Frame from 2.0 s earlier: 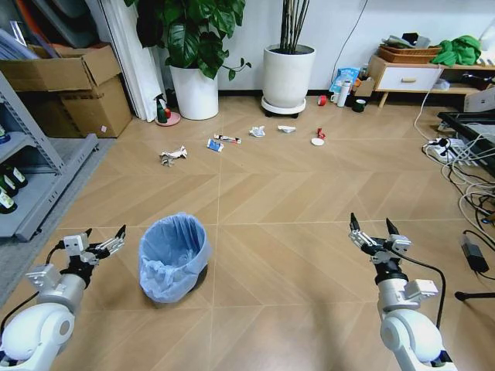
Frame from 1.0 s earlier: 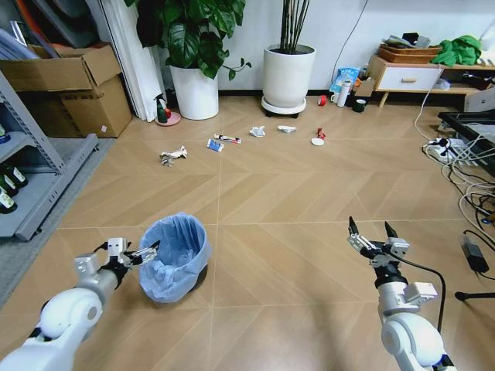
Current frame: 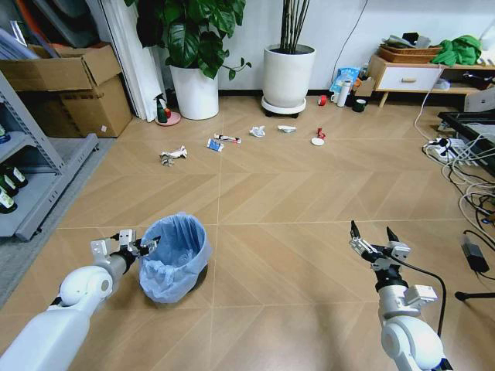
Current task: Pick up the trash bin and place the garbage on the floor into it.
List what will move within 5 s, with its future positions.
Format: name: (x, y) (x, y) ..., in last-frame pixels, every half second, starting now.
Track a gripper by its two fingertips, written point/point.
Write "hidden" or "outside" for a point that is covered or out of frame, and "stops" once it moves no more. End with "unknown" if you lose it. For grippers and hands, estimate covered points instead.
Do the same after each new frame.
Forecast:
trash bin with blue liner: (175, 257) (176, 260) (172, 251) (144, 230) (135, 227) (137, 230) (134, 233) (132, 235) (129, 235) (128, 237) (131, 240)
large crumpled paper: (173, 156) (173, 156) (173, 156) (173, 156) (173, 156) (173, 156) (173, 158) (172, 159) (170, 162) (176, 167) (187, 172)
small blue and white carton: (215, 145) (215, 145) (215, 145) (215, 145) (215, 145) (215, 145) (215, 147) (215, 148) (214, 151) (220, 155) (232, 161)
toothpaste tube: (227, 139) (227, 139) (227, 139) (227, 139) (227, 139) (227, 139) (227, 140) (227, 141) (227, 145) (233, 148) (245, 152)
robot's left gripper: (145, 239)/(157, 238) (151, 240)/(151, 240) (142, 234)/(142, 234) (108, 217)/(108, 217) (97, 214)/(97, 214) (99, 217)/(99, 217) (102, 227)/(102, 227) (97, 224)/(97, 224) (91, 222)/(91, 222) (90, 223)/(90, 223) (93, 227)/(93, 227)

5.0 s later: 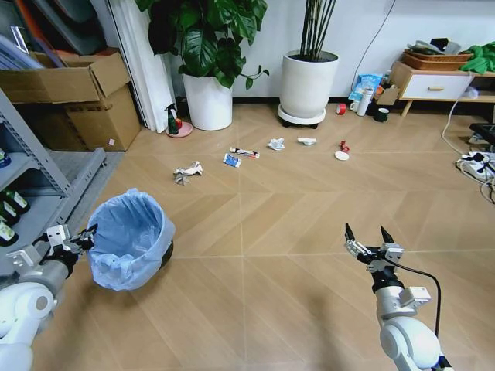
trash bin with blue liner: (131, 240) (132, 240) (133, 241) (134, 241) (133, 242) (133, 242) (134, 244) (139, 250) (143, 256) (138, 259) (135, 258)
large crumpled paper: (187, 172) (193, 188) (198, 203) (202, 222) (205, 246) (210, 276) (219, 301) (224, 314) stops
small blue and white carton: (232, 161) (240, 174) (248, 188) (256, 204) (264, 225) (274, 250) (287, 270) (294, 282) stops
toothpaste tube: (245, 152) (254, 164) (262, 176) (270, 190) (278, 209) (289, 232) (302, 250) (309, 259) stops
robot's left gripper: (93, 227)/(93, 227) (95, 229)/(95, 229) (96, 229)/(96, 229) (96, 229)/(96, 229) (95, 230)/(95, 230) (95, 230)/(95, 230) (94, 231)/(95, 231) (99, 237)/(99, 237) (109, 240)/(109, 240) (103, 241)/(103, 241) (100, 241)/(100, 241)
robot's right gripper: (379, 227)/(349, 225) (379, 227)/(349, 225) (378, 227)/(348, 225) (379, 227)/(349, 225) (378, 227)/(348, 225) (375, 228)/(345, 227) (369, 229)/(339, 229) (335, 239)/(310, 247) (276, 264)/(266, 287) (252, 272)/(252, 298) (226, 285)/(229, 312)

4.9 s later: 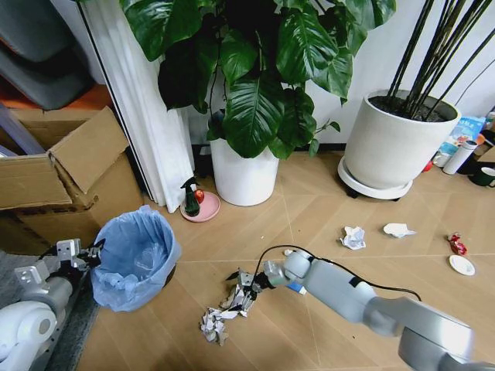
trash bin with blue liner: (135, 258) (135, 257) (133, 257) (135, 258) (138, 259) (143, 263) (151, 271) (152, 270) (153, 269) (155, 268) (158, 270)
large crumpled paper: (224, 314) (224, 314) (223, 318) (220, 307) (217, 297) (229, 258) (233, 215) (178, 213) (145, 221) (150, 249) (166, 275)
robot's left gripper: (101, 241)/(101, 241) (99, 239)/(99, 239) (98, 239)/(98, 239) (98, 236)/(98, 236) (102, 237)/(102, 237) (109, 239)/(109, 239) (128, 247)/(129, 247) (129, 246)/(130, 246) (127, 242)/(128, 242) (128, 241)/(129, 241) (132, 242)/(132, 242)
robot's right gripper: (227, 283)/(230, 310) (225, 295)/(230, 321) (225, 304)/(228, 324) (227, 310)/(228, 315) (228, 306)/(228, 307) (231, 247)/(231, 248) (251, 207)/(251, 208) (188, 189)/(188, 189) (156, 214)/(156, 215) (160, 237)/(160, 237) (160, 235)/(159, 250)

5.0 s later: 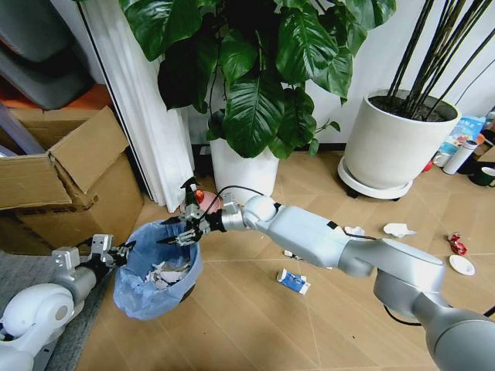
trash bin with blue liner: (158, 270) (148, 263) (144, 260) (145, 259) (143, 258) (142, 257) (143, 258) (149, 262) (153, 266) stops
large crumpled paper: (166, 275) (157, 271) (153, 267) (155, 266) (153, 265) (152, 264) (153, 264) (158, 269) (163, 274) (164, 272) (165, 270)
small blue and white carton: (293, 281) (293, 281) (293, 281) (293, 281) (293, 281) (293, 281) (294, 279) (273, 254) (203, 207) (186, 227) (169, 248)
robot's left gripper: (132, 242)/(132, 242) (118, 238)/(118, 238) (114, 237)/(114, 237) (116, 237)/(116, 237) (114, 236)/(114, 236) (109, 234)/(109, 234) (112, 235)/(112, 235) (122, 241)/(122, 241) (129, 243)/(129, 243) (126, 239)/(127, 239) (128, 238)/(128, 238)
robot's right gripper: (160, 235)/(159, 250) (199, 192)/(187, 212) (285, 238)/(272, 254) (306, 270)/(294, 286) (300, 268)/(288, 282) (289, 274)/(284, 280) (290, 280)/(290, 280) (275, 246)/(275, 246) (178, 196)/(178, 197) (152, 231)/(152, 231) (156, 223)/(153, 237)

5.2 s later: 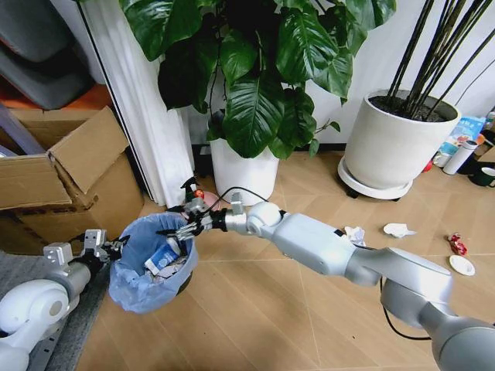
trash bin with blue liner: (153, 263) (147, 258) (146, 256) (144, 255) (146, 254) (147, 252) (146, 252) (148, 253) (151, 257) (150, 256) (146, 253)
large crumpled paper: (166, 269) (160, 266) (158, 264) (156, 263) (158, 261) (158, 260) (158, 260) (159, 261) (163, 265) (162, 264) (158, 260)
toothpaste tube: (309, 259) (309, 259) (309, 259) (309, 259) (309, 259) (308, 258) (309, 256) (278, 240) (195, 203) (158, 208) (151, 241)
robot's left gripper: (125, 237)/(126, 237) (118, 235)/(118, 235) (116, 234)/(117, 234) (114, 232)/(114, 232) (116, 231)/(117, 231) (116, 230)/(116, 230) (115, 229)/(115, 229) (117, 231)/(117, 231) (124, 235)/(124, 235) (123, 234)/(124, 234) (117, 229)/(117, 229)
robot's right gripper: (166, 213)/(160, 232) (263, 225)/(252, 242) (309, 242)/(298, 258) (315, 253)/(304, 267) (320, 254)/(308, 268) (321, 259)/(313, 267) (322, 266)/(321, 267) (311, 251)/(311, 251) (200, 205)/(200, 205) (157, 216)/(157, 217) (164, 218)/(160, 230)

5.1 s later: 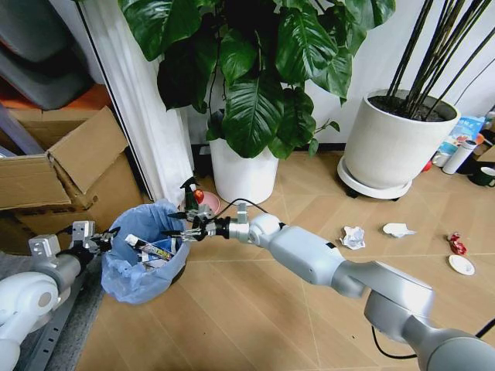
trash bin with blue liner: (145, 252) (140, 254) (139, 257) (139, 261) (139, 265) (140, 264) (140, 264) (140, 265) (140, 266) (144, 268) (150, 270)
large crumpled paper: (157, 260) (151, 262) (151, 265) (150, 269) (150, 273) (151, 272) (151, 272) (151, 273) (150, 274) (154, 277) (161, 280)
small blue and white carton: (157, 250) (153, 252) (152, 254) (152, 257) (152, 261) (153, 260) (153, 260) (153, 260) (153, 261) (157, 263) (164, 267)
toothpaste tube: (149, 248) (143, 249) (142, 252) (142, 256) (142, 260) (143, 260) (143, 260) (143, 260) (143, 261) (147, 263) (154, 265)
robot's left gripper: (116, 229)/(116, 229) (108, 232)/(108, 232) (106, 238)/(106, 238) (105, 247)/(105, 247) (105, 248)/(105, 248) (105, 246)/(105, 246) (105, 246)/(105, 246) (104, 247)/(104, 247) (103, 246)/(103, 246) (109, 249)/(109, 249) (126, 248)/(126, 248)
robot's right gripper: (168, 218)/(164, 232) (262, 207)/(246, 219) (346, 233)/(325, 239) (375, 259)/(352, 261) (378, 262)/(354, 263) (374, 264)/(351, 265) (374, 265)/(351, 266) (373, 266)/(349, 269) (345, 276)/(325, 289) (306, 290)/(293, 310) (291, 282)/(280, 302)

